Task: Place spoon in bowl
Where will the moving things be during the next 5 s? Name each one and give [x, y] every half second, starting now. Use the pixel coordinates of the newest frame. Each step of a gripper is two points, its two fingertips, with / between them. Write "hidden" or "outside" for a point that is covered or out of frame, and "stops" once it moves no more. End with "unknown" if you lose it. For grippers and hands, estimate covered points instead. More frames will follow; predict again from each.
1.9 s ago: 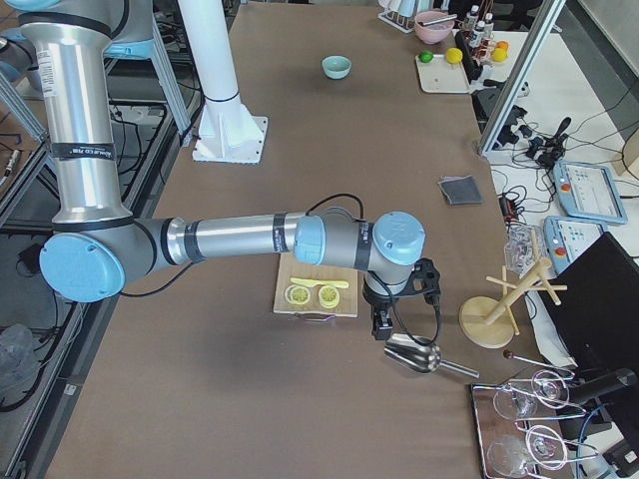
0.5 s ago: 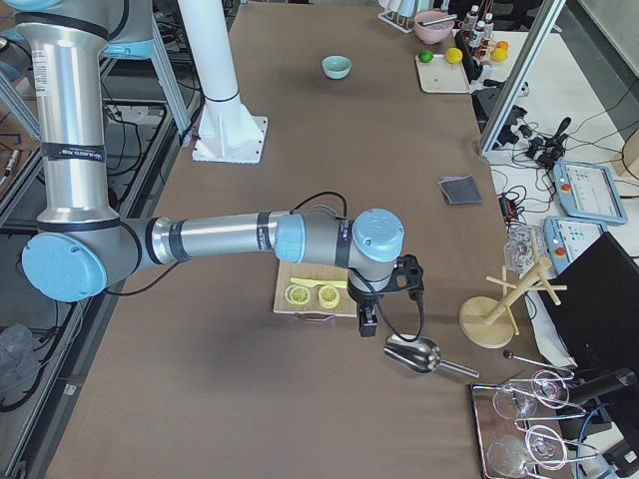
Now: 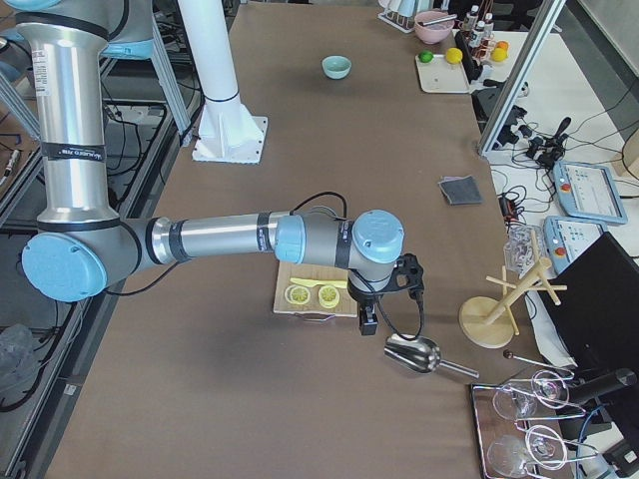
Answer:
light green bowl: [336, 67] [336, 67] [336, 67] [336, 67] [336, 67] [336, 67] [338, 68] [340, 70] [343, 72] [340, 91] [336, 114]
robot's left gripper: outside outside outside outside/[361, 2] [358, 28]/[355, 35] [348, 50]/[342, 58] [344, 59]/[337, 65] [340, 65]/[338, 66] [340, 69]/[340, 69] [346, 84]/[345, 85] [334, 111]/[334, 111]
robot's right gripper: [358, 291]/[364, 328] [358, 297]/[363, 334] [358, 299]/[362, 336] [361, 310]/[368, 347] [361, 299]/[370, 334] [364, 292]/[375, 326] [364, 290]/[373, 324] [364, 288]/[372, 321] [371, 276]/[376, 307] [370, 248]/[372, 275] [357, 235]/[357, 257]

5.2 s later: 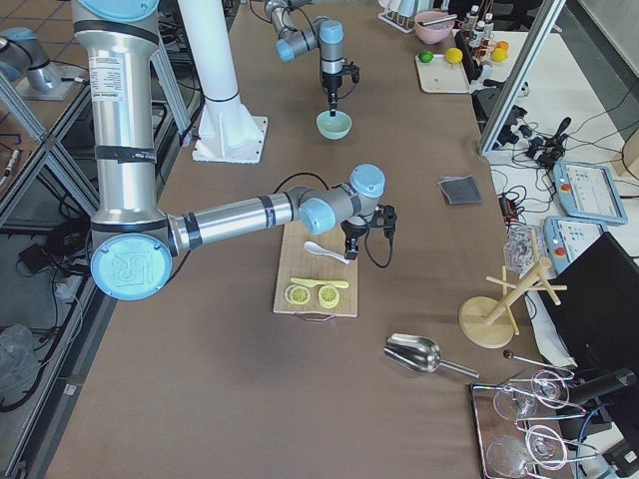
light green bowl: [333, 125] [332, 128] [330, 132] stops
white spoon: [324, 251] [324, 251] [324, 251] [325, 251] [325, 251] [326, 249] [326, 247] [330, 230] [342, 192] [341, 167] [335, 147]
robot's left gripper: [330, 118]/[330, 119] [327, 125]/[327, 126] [326, 127]/[326, 127] [327, 125]/[327, 128] [327, 119]/[328, 129] [327, 119]/[329, 128] [327, 118]/[328, 127] [325, 106]/[325, 114] [332, 80]/[331, 87] [344, 64]/[341, 72] [347, 63]/[344, 72]
robot's right gripper: [348, 235]/[348, 257] [337, 239]/[335, 259] [337, 245]/[333, 264] [336, 251]/[334, 257] [335, 249]/[334, 256] [335, 246]/[332, 259] [333, 252]/[332, 256] [342, 227]/[341, 231] [353, 171]/[352, 174] [346, 142]/[344, 145] [338, 136]/[336, 139]

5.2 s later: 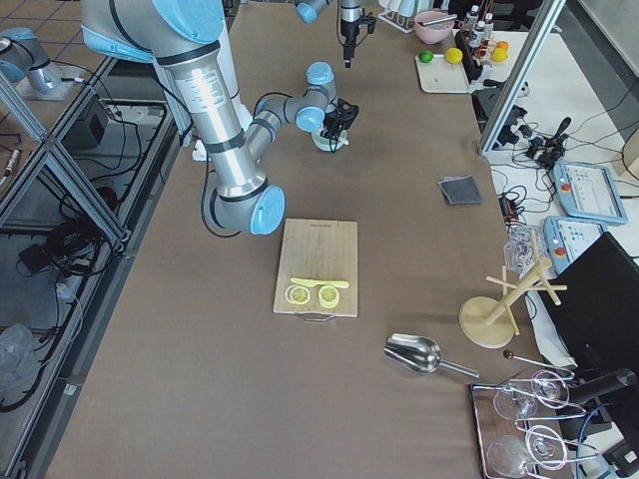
robot's left gripper: [350, 60]/[346, 70] [356, 44]/[351, 53] [359, 17]/[353, 27] [358, 6]/[351, 15] [353, 5]/[347, 14] outside/[349, 5] outside stops
robot's right gripper: [337, 137]/[335, 140] [349, 130]/[340, 147] [363, 179]/[358, 202] [363, 261]/[365, 292] [356, 296]/[359, 331] [355, 307]/[359, 344] [358, 310]/[362, 346] [357, 308]/[361, 344] [357, 305]/[362, 340] stops

